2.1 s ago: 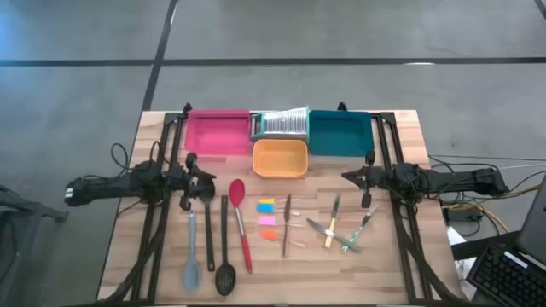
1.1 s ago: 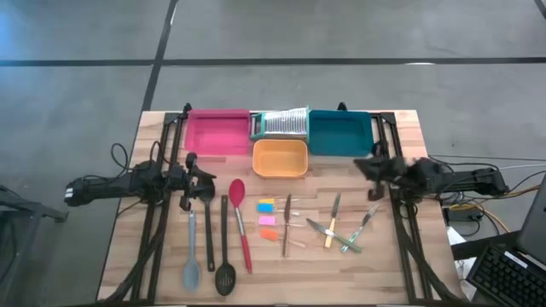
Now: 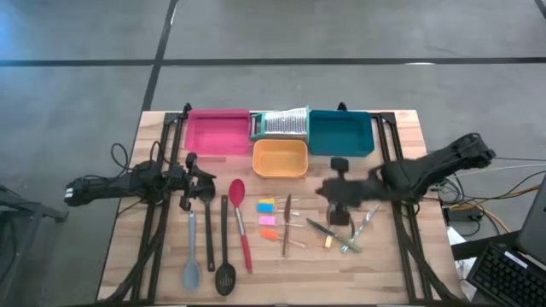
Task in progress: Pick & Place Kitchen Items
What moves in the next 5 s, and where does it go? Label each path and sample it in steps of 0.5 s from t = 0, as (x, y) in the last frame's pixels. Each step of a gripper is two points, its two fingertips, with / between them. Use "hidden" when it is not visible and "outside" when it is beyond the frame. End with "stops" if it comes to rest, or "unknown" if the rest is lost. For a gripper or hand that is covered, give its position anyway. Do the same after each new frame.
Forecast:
green-handled knife: (333, 235) (333, 235) (333, 235) (333, 235) (333, 235) (333, 235) (333, 234) (332, 233) (334, 215) (337, 181) (341, 147)
robot's right gripper: (318, 194)/(318, 194) (340, 227)/(341, 227) (342, 234)/(346, 224) (341, 241)/(345, 231) (339, 242)/(342, 235) (338, 242)/(340, 236) (337, 236)/(339, 232) (338, 235)/(338, 234) (341, 225)/(342, 223) (340, 187)/(341, 185) (349, 146)/(350, 144)

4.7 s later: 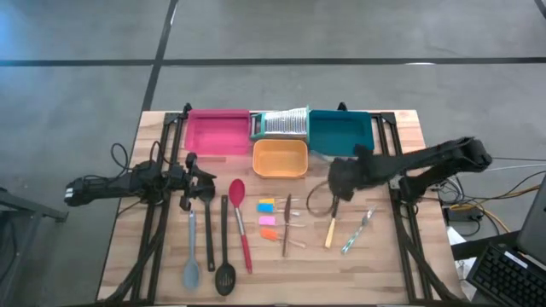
green-handled knife: (338, 166) (343, 135) (345, 131) (342, 134) (341, 138) stops
robot's right gripper: (344, 167)/(344, 166) (347, 140)/(348, 138) (349, 135)/(350, 134) (343, 138)/(344, 137) (344, 143)/(345, 141) (340, 145)/(342, 142) (341, 142)/(345, 136) (331, 151)/(334, 148) (316, 171)/(316, 171) (313, 181)/(314, 179) (305, 195)/(307, 191)

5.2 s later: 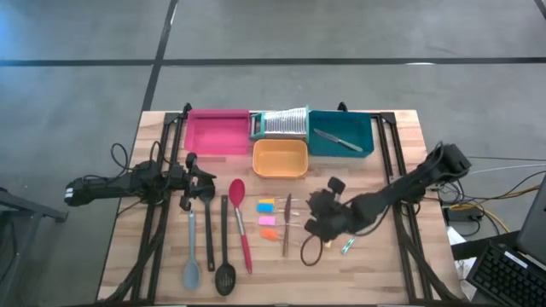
robot's left gripper: (217, 179)/(216, 188) (217, 179)/(216, 188) (217, 179)/(216, 188) (217, 177)/(216, 186) (215, 184)/(212, 194) (237, 209)/(233, 218) (244, 228)/(239, 238) (248, 236)/(243, 245) (248, 240)/(243, 247) (249, 243)/(244, 248) (249, 245)/(243, 250)
robot's right gripper: (307, 200)/(310, 195) (324, 197)/(328, 189) (335, 186)/(340, 176) (342, 181)/(348, 168) (341, 182)/(347, 168) (340, 184)/(348, 167) (340, 185)/(348, 165) (340, 185)/(348, 166) stops

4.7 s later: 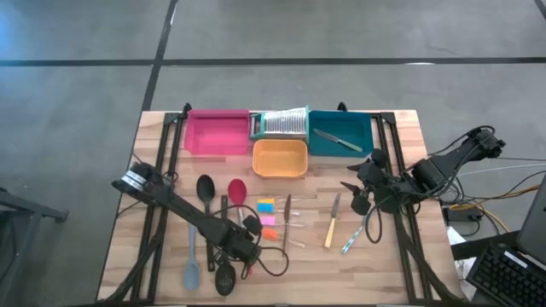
red serving spoon: (241, 222) (242, 222) (243, 222) (242, 222) (236, 220) (240, 205) (240, 192) (241, 186) stops
robot's left gripper: (248, 244)/(243, 249) (250, 245)/(244, 250) (248, 244)/(243, 248) (252, 243)/(248, 246) (252, 237)/(250, 240) (259, 225)/(256, 227) (257, 209)/(255, 212) (252, 196)/(253, 199) (239, 197)/(240, 201) (239, 190)/(240, 194) (243, 184)/(244, 188)
robot's right gripper: (341, 182)/(347, 169) (341, 182)/(347, 169) (341, 183)/(348, 167) (340, 185)/(348, 166) (339, 186)/(348, 165) (339, 186)/(348, 165) (339, 186)/(348, 165) (320, 194)/(326, 170) (292, 204)/(297, 181) (274, 196)/(282, 174) (270, 184)/(281, 163)

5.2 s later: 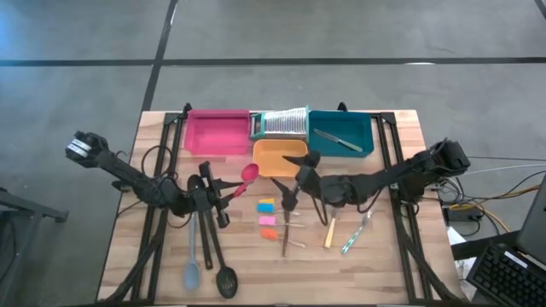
red serving spoon: (244, 182) (244, 182) (246, 182) (247, 182) (255, 176) (262, 160) (247, 137) (239, 128) (236, 131) (236, 133) (246, 132)
robot's left gripper: (244, 184)/(245, 188) (244, 183)/(245, 187) (246, 183)/(247, 187) (246, 183)/(247, 187) (245, 178)/(248, 188) (212, 170)/(220, 182) (206, 174)/(213, 187) (187, 164)/(195, 180) (187, 161)/(196, 175) (195, 152)/(205, 165) (208, 140)/(217, 151)
robot's right gripper: (270, 177)/(282, 157) (265, 183)/(274, 162) (247, 192)/(253, 169) (245, 183)/(246, 180) (251, 179)/(251, 177) (258, 160)/(259, 158) (236, 134)/(237, 132) (228, 126)/(229, 124) (224, 132)/(224, 130) (231, 135)/(231, 133) (245, 132)/(245, 130)

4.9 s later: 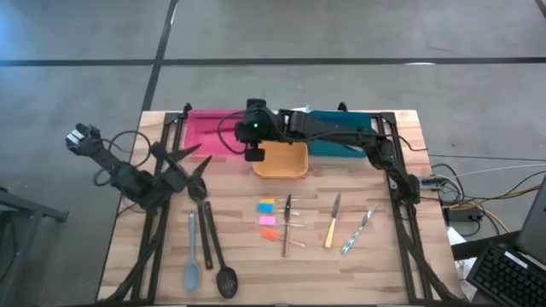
red serving spoon: (243, 130) (256, 139) (259, 145) (260, 146) (260, 147) (261, 148) (263, 148) (263, 148) (261, 147) (258, 146) (236, 142)
robot's left gripper: (202, 144)/(212, 155) (226, 143)/(232, 152) (225, 151)/(229, 163) (233, 155)/(235, 167) (236, 157)/(237, 167) (234, 158)/(234, 161) (233, 162)/(234, 173) (233, 159)/(234, 164) (232, 157)/(232, 160) (231, 154)/(231, 157) (200, 143)/(201, 147)
robot's right gripper: (242, 129)/(242, 127) (256, 140)/(256, 138) (259, 147)/(259, 145) (259, 151)/(259, 150) (257, 151)/(257, 150) (256, 152)/(256, 150) (256, 152)/(256, 151) (256, 154)/(255, 152) (255, 154)/(255, 152) (256, 156)/(256, 142) (274, 157)/(276, 137)

